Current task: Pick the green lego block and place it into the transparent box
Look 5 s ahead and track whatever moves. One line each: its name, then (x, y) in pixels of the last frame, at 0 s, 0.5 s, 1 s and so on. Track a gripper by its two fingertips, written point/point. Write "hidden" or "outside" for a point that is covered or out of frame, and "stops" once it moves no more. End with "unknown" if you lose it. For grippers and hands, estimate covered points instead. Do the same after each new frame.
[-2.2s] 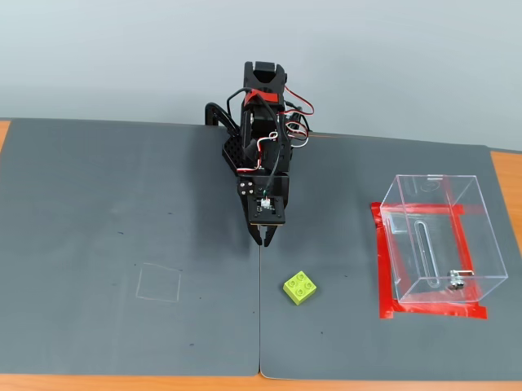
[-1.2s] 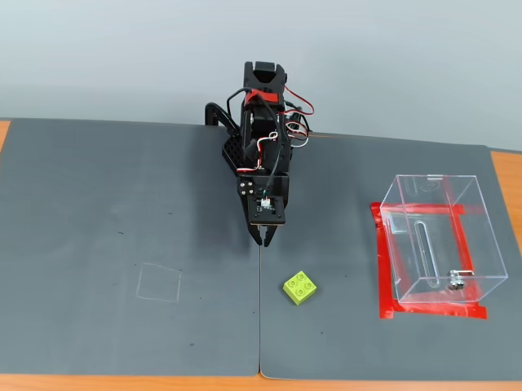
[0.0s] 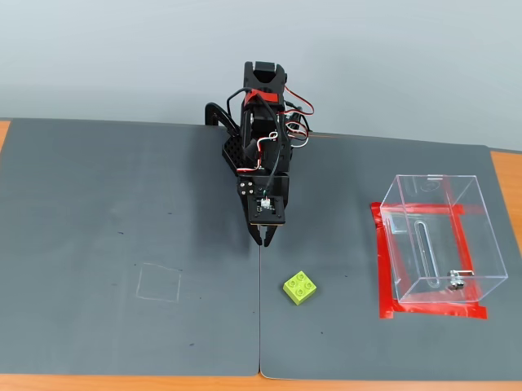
gripper: (261, 245)/(261, 245) (261, 245)/(260, 245) (260, 245)/(260, 245) (260, 244)/(260, 244) (265, 248)/(265, 248) (283, 258)/(258, 264) (295, 272)/(271, 281) (307, 271)/(286, 283) (307, 270)/(280, 287) (308, 279)/(281, 296) (310, 282)/(283, 300)

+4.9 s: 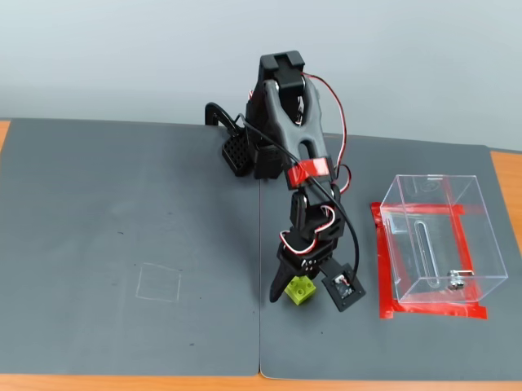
green lego block: (299, 288) (299, 288) (302, 286) (304, 285) (345, 265) (390, 232) (434, 198) (438, 207) (433, 227) (427, 246) (449, 269)
gripper: (310, 281)/(283, 299) (309, 281)/(283, 300) (309, 282)/(293, 293) (309, 282)/(298, 289) (344, 267)/(335, 275) (389, 232)/(384, 241) (434, 194)/(433, 204) (450, 199)/(451, 209) (452, 200)/(452, 210) (451, 201)/(452, 216) (449, 206)/(450, 221)

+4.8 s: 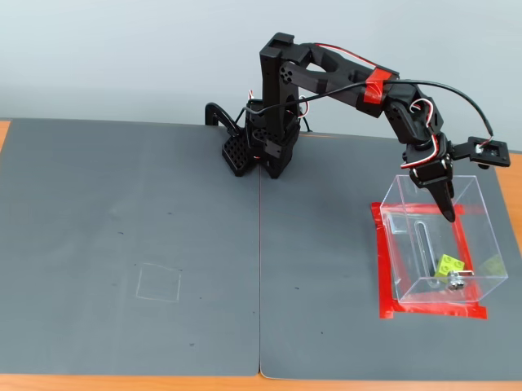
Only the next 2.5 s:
gripper: (451, 201)/(452, 216) (446, 207)/(445, 208) (385, 221)/(384, 221) (303, 230)/(302, 230) (268, 239)/(268, 239) (266, 249)/(266, 249)

